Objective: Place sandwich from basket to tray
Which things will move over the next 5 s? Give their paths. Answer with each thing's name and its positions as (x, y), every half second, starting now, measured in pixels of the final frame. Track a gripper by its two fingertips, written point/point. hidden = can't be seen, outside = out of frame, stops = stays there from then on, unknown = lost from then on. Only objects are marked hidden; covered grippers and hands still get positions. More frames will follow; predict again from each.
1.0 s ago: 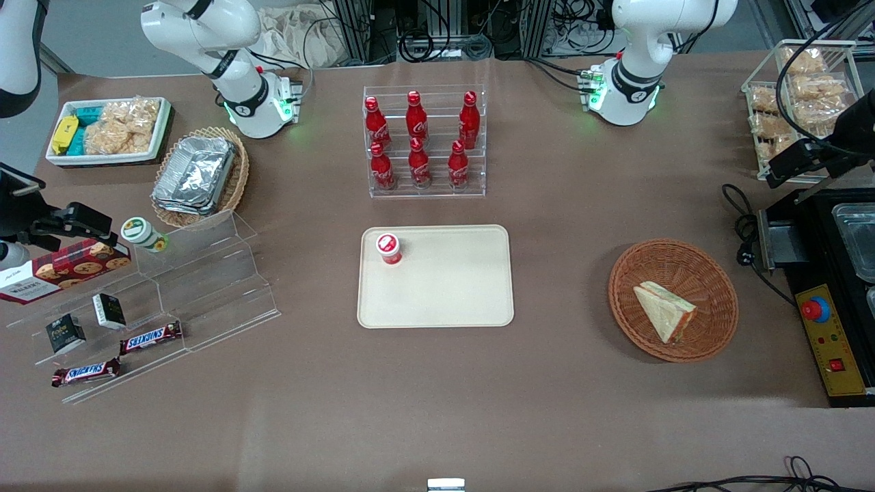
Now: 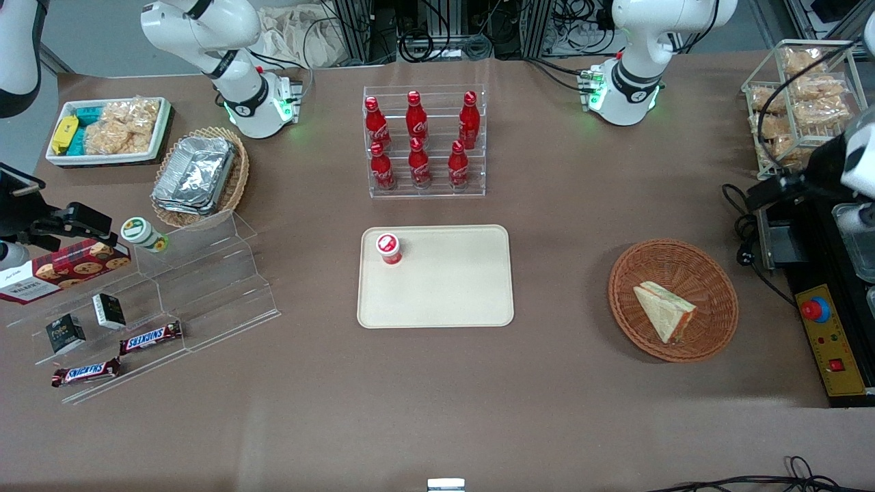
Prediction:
triangular sandwich: (664, 310) (664, 310) (664, 310) (664, 312) (663, 313) (698, 270) (673, 184) (569, 199) (481, 224) hidden hidden
gripper: (752, 214)/(802, 203) (712, 282)/(750, 265) (685, 315)/(716, 297) (671, 328)/(699, 309) (677, 328)/(690, 319) (712, 293)/(720, 289) (699, 195)/(707, 192) (552, 173)/(560, 169) (485, 245)/(492, 242) (480, 281)/(485, 278) (478, 290)/(489, 285)

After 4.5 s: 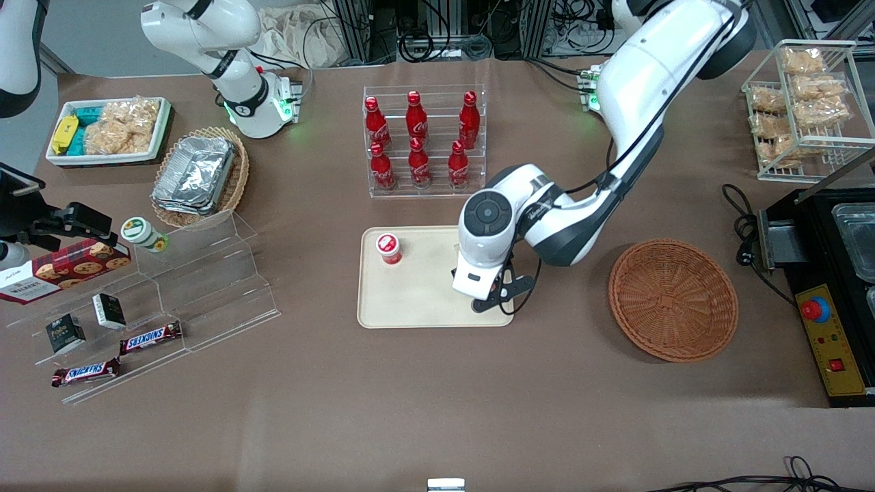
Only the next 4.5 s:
gripper: (480, 280)/(485, 277) (479, 289)/(488, 285) (476, 311)/(506, 288) (522, 304)/(554, 271) (583, 301)/(610, 262) (653, 293)/(688, 258) (734, 262)/(783, 241) (747, 217)/(802, 206) (737, 197)/(790, 188) (730, 186)/(781, 177)

